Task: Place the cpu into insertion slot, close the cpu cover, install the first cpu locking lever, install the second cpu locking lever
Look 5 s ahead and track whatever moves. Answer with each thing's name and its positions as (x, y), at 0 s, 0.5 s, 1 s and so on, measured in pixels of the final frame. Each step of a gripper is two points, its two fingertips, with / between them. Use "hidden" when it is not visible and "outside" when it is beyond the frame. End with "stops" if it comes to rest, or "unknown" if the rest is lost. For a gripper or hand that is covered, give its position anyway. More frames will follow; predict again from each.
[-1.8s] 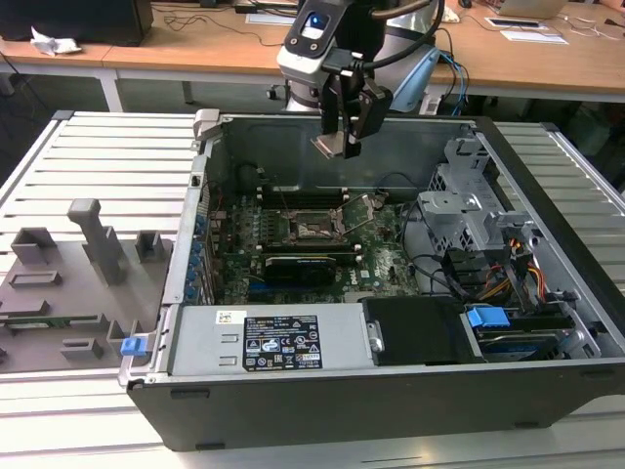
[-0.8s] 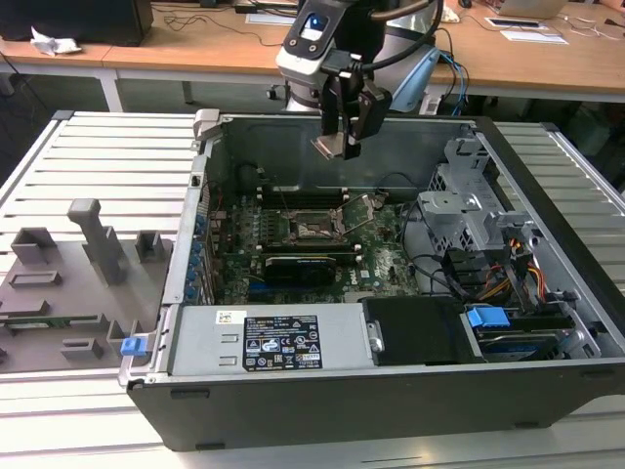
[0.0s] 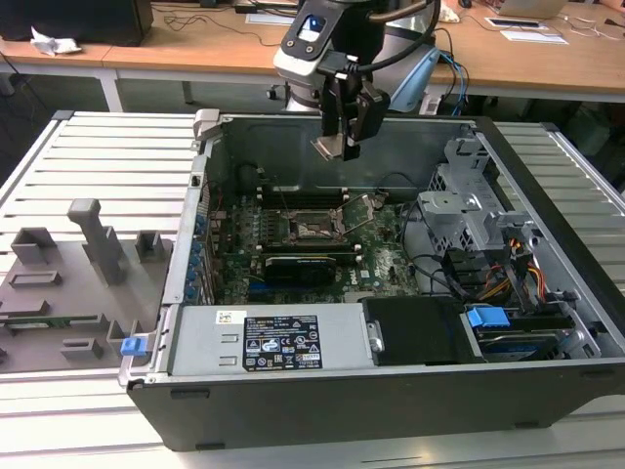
square silver CPU chip: (335, 146) (335, 147) (335, 149) (336, 150) (336, 152) (337, 154) (337, 157) (337, 162) (336, 169) (335, 175) (334, 180)
gripper: (348, 160)/(331, 141) (346, 163)/(333, 143) (345, 166)/(334, 145) (345, 167)/(335, 146) (344, 168)/(336, 147) (343, 170)/(338, 149) (342, 172)/(339, 150) (340, 178)/(338, 157) (339, 185)/(339, 164) (338, 189)/(339, 168) (336, 195)/(337, 174)

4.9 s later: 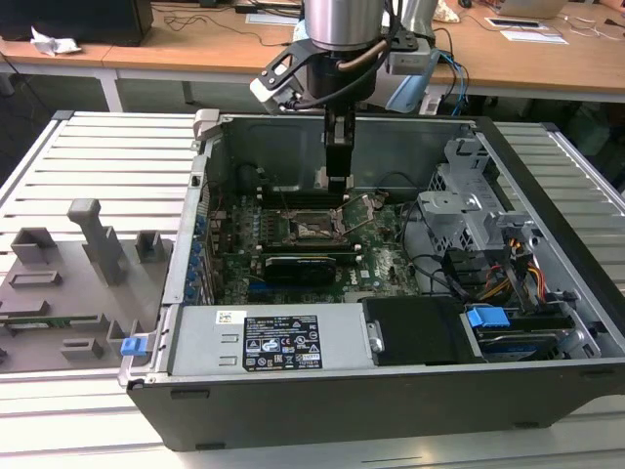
square silver CPU chip: (334, 179) (333, 184) (331, 188) (330, 191) (328, 195) (327, 197) (327, 198) (327, 199) (326, 201) (325, 204) (323, 207)
gripper: (337, 194)/(338, 173) (337, 199)/(335, 178) (337, 205)/(332, 184) (336, 206)/(331, 185) (333, 211)/(329, 190) (333, 212)/(329, 190) (333, 213)/(329, 192) (333, 215)/(328, 194) (332, 217)/(328, 195) (329, 219)/(325, 197) (328, 222)/(324, 201)

